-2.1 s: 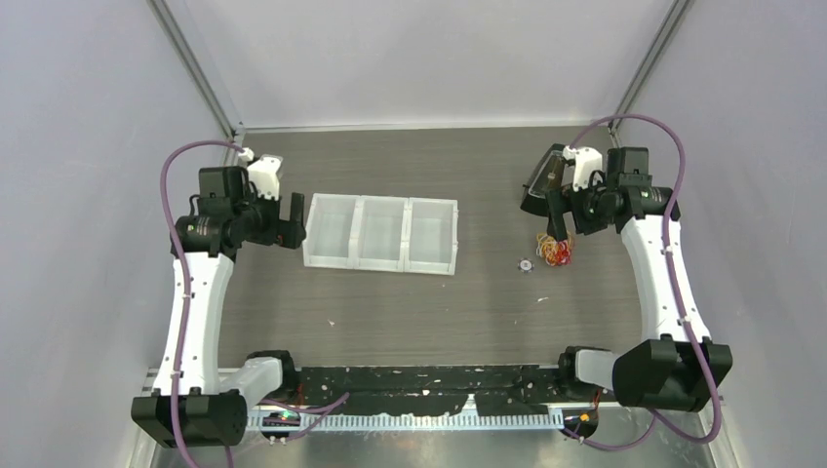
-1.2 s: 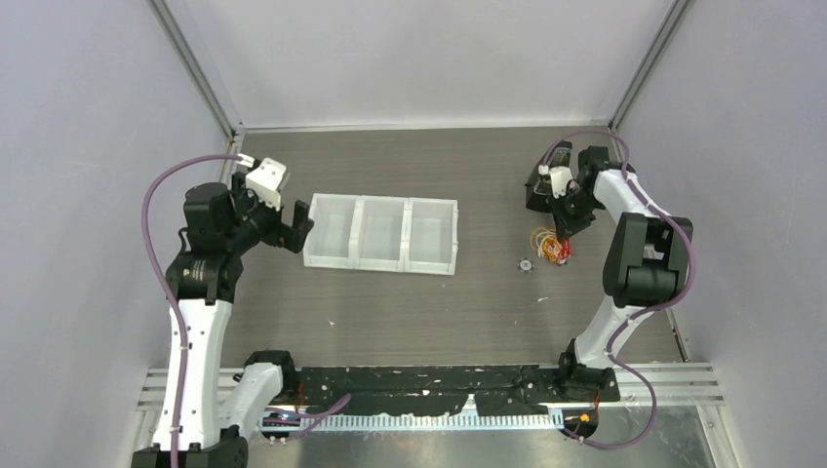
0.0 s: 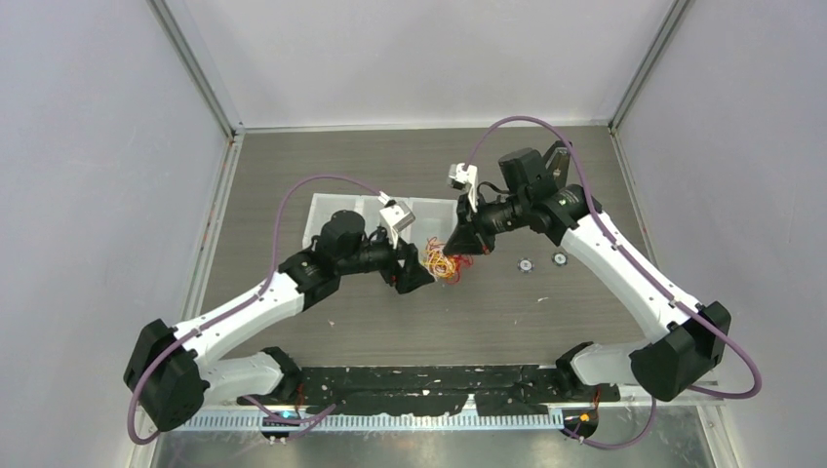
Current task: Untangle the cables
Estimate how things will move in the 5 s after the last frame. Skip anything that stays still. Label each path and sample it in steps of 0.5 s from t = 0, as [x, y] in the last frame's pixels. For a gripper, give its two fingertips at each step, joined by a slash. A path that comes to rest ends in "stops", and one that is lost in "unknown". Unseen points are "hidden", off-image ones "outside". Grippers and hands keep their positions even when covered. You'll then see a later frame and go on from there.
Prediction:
tangled multicoloured cable bundle: [446, 262] [462, 247] [448, 266] [434, 259] [429, 246] [430, 240] [436, 240] [439, 245] [437, 255] [434, 265] [437, 276]
orange cable: [441, 264] [446, 247] [442, 267] [425, 265] [418, 251] [421, 244] [430, 241] [434, 246] [430, 260] [426, 273] [431, 283]
red cable: [455, 262] [470, 246] [459, 265] [444, 255] [435, 242] [435, 238] [440, 238] [444, 243] [443, 252] [442, 262] [444, 270]
robot's left gripper: [418, 254]/[434, 275] [406, 264]/[407, 265] [415, 260]/[430, 283] [435, 258]/[436, 258] [431, 239]/[432, 239] [432, 238]/[432, 237] [407, 237]/[419, 221] [395, 238]/[418, 269] [412, 247]/[415, 252] [404, 260]/[406, 266] [418, 251]/[428, 268]
robot's right gripper: [444, 251]/[444, 250] [464, 233]/[465, 232] [457, 253]/[457, 252] [447, 247]/[453, 237] [444, 256]/[457, 240] [435, 249]/[446, 236] [439, 251]/[440, 250] [440, 236]/[441, 236] [437, 256]/[437, 255] [445, 270]/[445, 268] [447, 282]/[448, 281]

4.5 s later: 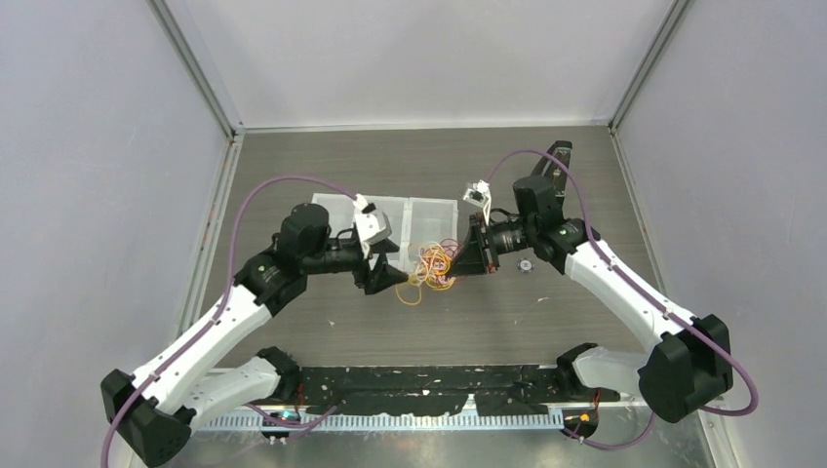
tangled multicoloured cable bundle: [434, 266] [438, 277] [452, 277] [458, 273] [441, 284] [429, 295] [441, 279] [481, 237] [527, 285] [538, 288] [531, 282]
orange cable: [425, 274] [432, 284] [447, 283] [454, 279] [437, 287] [422, 296] [419, 280] [416, 239] [379, 255] [258, 230] [278, 218]
red cable: [442, 262] [445, 271] [460, 268] [467, 265] [451, 279] [443, 296] [452, 280] [490, 240] [539, 287] [550, 286] [545, 278]
robot's left gripper: [401, 251]/[409, 276] [419, 256]/[425, 267] [383, 252]/[384, 252] [418, 262]/[434, 282] [434, 277]/[435, 277] [431, 279]/[431, 279] [429, 273]/[429, 273] [353, 237]/[354, 238] [270, 230]/[271, 230] [246, 219]/[247, 219] [243, 171]/[244, 171]
robot's right gripper: [446, 272]/[447, 271] [449, 283]/[449, 282] [483, 269]/[484, 268] [462, 275]/[463, 273] [466, 279]/[468, 267] [463, 279]/[468, 262] [436, 297]/[437, 295] [497, 250]/[497, 249] [557, 297]/[558, 296] [566, 298]/[566, 297] [556, 285]/[557, 285]

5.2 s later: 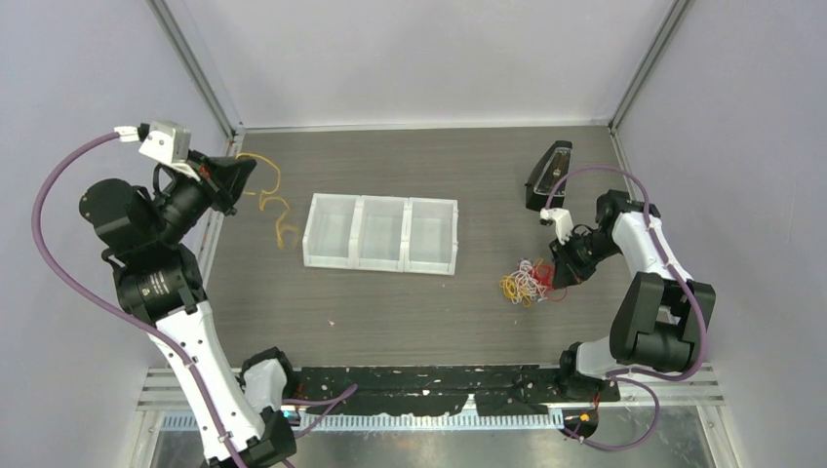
tangled multicoloured cable bundle: [531, 282] [531, 282] [531, 282] [529, 281] [514, 282] [487, 284] [450, 292] [447, 294] [446, 297] [445, 300] [445, 304]
orange cable: [271, 199] [294, 197] [298, 189] [320, 207] hidden hidden [333, 217] stops
red cable: [545, 278] [545, 278] [545, 278] [543, 277] [526, 278] [498, 279] [461, 284] [457, 286] [454, 288] stops
robot's left gripper: [250, 155]/[251, 156] [248, 130]/[249, 130] [277, 140]/[278, 140] [300, 149]/[301, 149] [324, 225]/[332, 227] [345, 205]/[366, 232] [420, 277]/[428, 292] [427, 279]/[432, 290] [426, 279]/[433, 301] [430, 271]/[432, 292] [436, 291]/[436, 302]
robot's right gripper: [555, 285]/[555, 284] [554, 285]/[555, 284] [553, 284]/[554, 283] [552, 285]/[553, 284] [540, 283]/[540, 282] [512, 283]/[513, 282] [475, 288]/[475, 287] [469, 288]/[470, 287] [467, 290]/[468, 289] [466, 298]/[466, 297] [465, 300]/[465, 299]

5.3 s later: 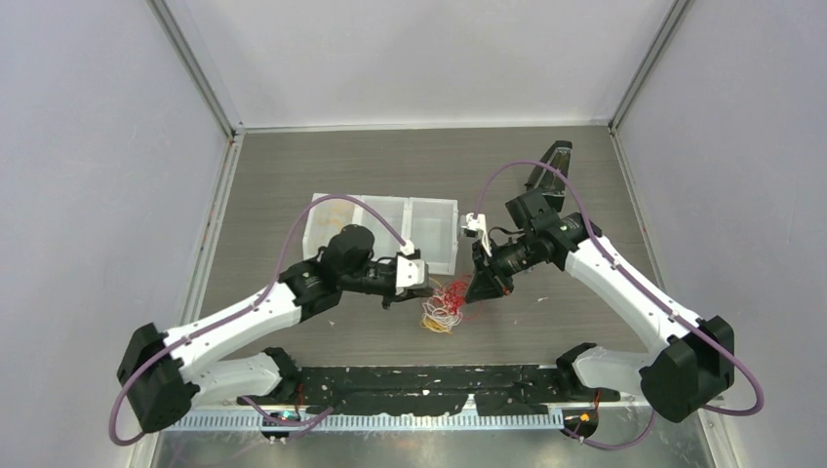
tangled multicoloured cable bundle: [445, 306] [453, 297] [459, 294] [463, 293] [459, 297] [456, 300] [455, 307] [460, 315] [466, 324] [464, 336] [463, 336]
red cable: [454, 296] [453, 281] [463, 281] [470, 281] [468, 286] [463, 290] [461, 294] [464, 297] [463, 308] [455, 328] [456, 329]
robot's left gripper: [433, 293]/[433, 294] [396, 238]/[396, 239] [338, 136]/[339, 138] [390, 203]/[403, 233] [421, 241]/[420, 279] [444, 259]/[440, 282] [455, 268]/[449, 293] [431, 277]/[423, 316] [417, 263]/[417, 303] [416, 282]/[414, 312] [440, 284]/[434, 318]
robot's right gripper: [466, 299]/[466, 297] [488, 287]/[488, 286] [511, 298]/[512, 297] [498, 268]/[499, 267] [484, 278]/[484, 276] [477, 284]/[477, 282] [475, 283]/[475, 281] [479, 292]/[478, 290] [494, 289]/[493, 286] [488, 310]/[488, 308] [488, 303]/[488, 301]

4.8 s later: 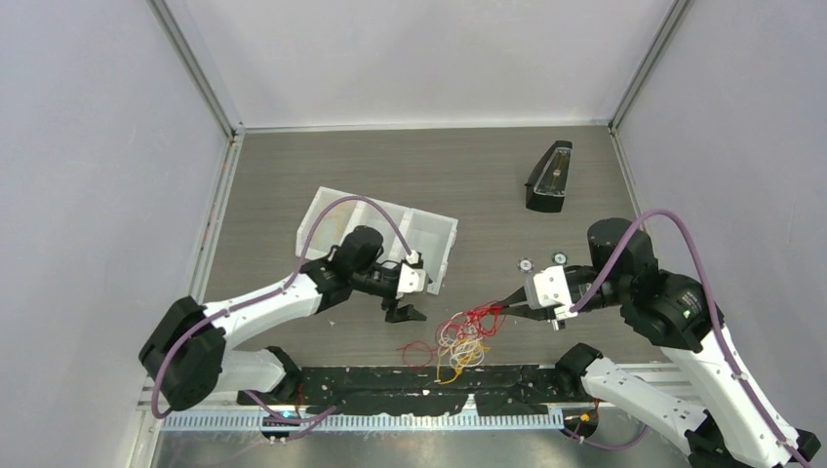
red cable: [455, 331] [457, 325] [458, 326] [459, 326] [461, 321] [467, 320] [457, 309] [440, 293] [435, 280] [431, 271] [426, 269]
robot's left gripper: [431, 285]/[427, 318] [456, 288]/[451, 319] [464, 291]/[460, 316] [466, 297]/[463, 319] [475, 287]/[475, 304] [484, 289]/[485, 306] [460, 277]/[460, 278] [448, 246]/[448, 247] [445, 228]/[446, 228] stops
robot's right gripper: [489, 308]/[489, 305] [488, 304]/[488, 302] [487, 306]/[487, 303] [485, 305]/[484, 302] [482, 303]/[481, 301] [480, 302]/[479, 300] [484, 309]/[483, 301] [490, 275]/[497, 238] [447, 292]/[456, 260] [452, 294]/[455, 254] [442, 286]/[445, 252]

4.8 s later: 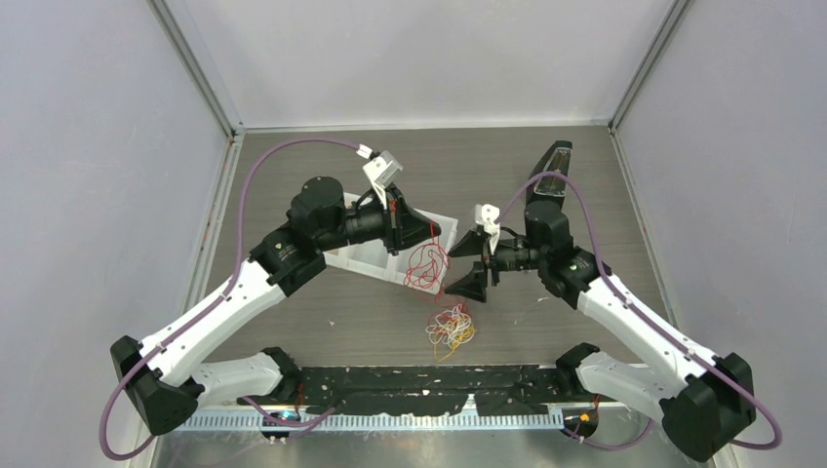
orange cable: hidden hidden hidden [331, 216] hidden hidden [331, 216] hidden hidden hidden [345, 230]
red cable: [428, 265] [423, 278] [425, 259] [418, 226] [420, 232] [421, 236] [429, 252] [429, 256] [436, 239] [443, 223] [444, 218]
white three-compartment tray: [377, 239] [377, 239] [377, 239] [377, 239] [377, 239] [377, 239] [377, 239] [377, 239] [385, 236] [392, 232] [394, 228]
robot's left gripper: [441, 227]/[441, 228] [443, 227]/[443, 228] [441, 214]/[441, 214] [421, 175]/[421, 175] [421, 208]/[422, 208] [417, 218]/[418, 218] [425, 227]/[427, 228] [411, 212]/[436, 229] [368, 229]/[394, 242] [358, 239]/[384, 250] [374, 238]/[396, 264]
robot's right gripper: [445, 289]/[448, 254] [435, 280]/[438, 245] [428, 261]/[428, 256] [430, 225]/[430, 224] [429, 227]/[430, 227] [428, 223]/[440, 215] [454, 232]/[470, 224] [447, 243]/[464, 241] [441, 235]/[442, 235] [459, 210]/[462, 211] [495, 188]/[522, 182]

